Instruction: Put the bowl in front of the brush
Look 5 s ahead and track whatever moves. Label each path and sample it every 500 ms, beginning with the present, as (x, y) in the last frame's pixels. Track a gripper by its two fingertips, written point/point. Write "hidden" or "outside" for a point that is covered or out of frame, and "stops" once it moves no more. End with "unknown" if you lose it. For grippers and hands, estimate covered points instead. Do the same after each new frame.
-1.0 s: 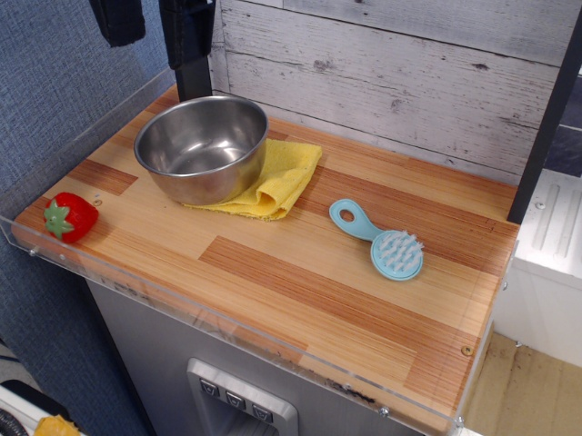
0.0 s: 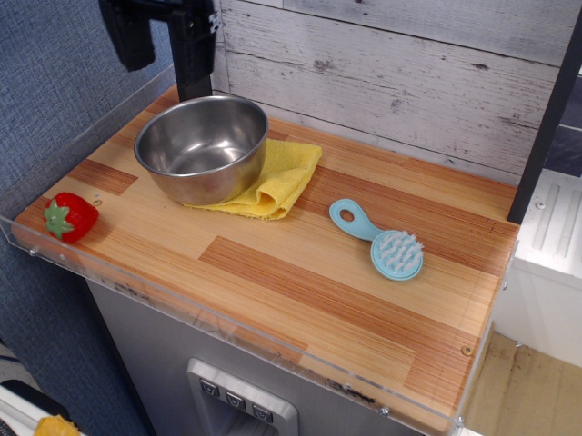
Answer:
stainless steel bowl: (202, 151) (202, 151) (202, 151) (202, 151) (200, 151) (182, 143) (114, 94) (158, 107) (199, 203) (225, 236) (256, 245)
black robot gripper: (138, 65)/(195, 81) (176, 96)/(233, 119) (207, 134)/(261, 154) (224, 157)/(268, 176) (236, 170)/(254, 177) (221, 158)/(238, 165) (155, 98)/(174, 106) (201, 116)/(222, 124) (248, 231)/(270, 240) (269, 269)/(289, 278) (298, 276)/(316, 284)

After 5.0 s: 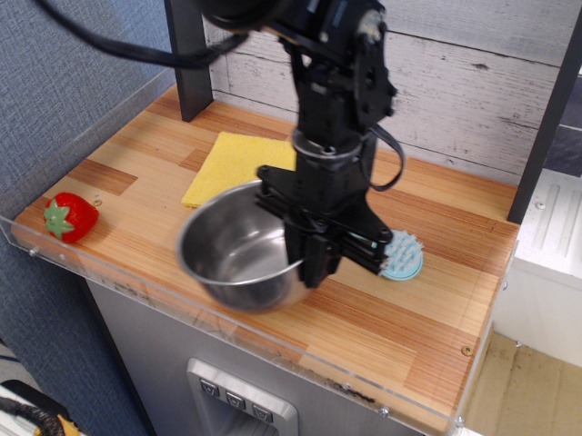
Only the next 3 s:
stainless steel bowl: (256, 245) (272, 245) (307, 263) (319, 268) stops
black robot gripper: (298, 276)/(316, 284) (316, 282)/(333, 290) (352, 310)/(369, 319) (357, 298)/(386, 317) (327, 229)/(399, 270) (187, 157)/(260, 189) (47, 84)/(121, 109)

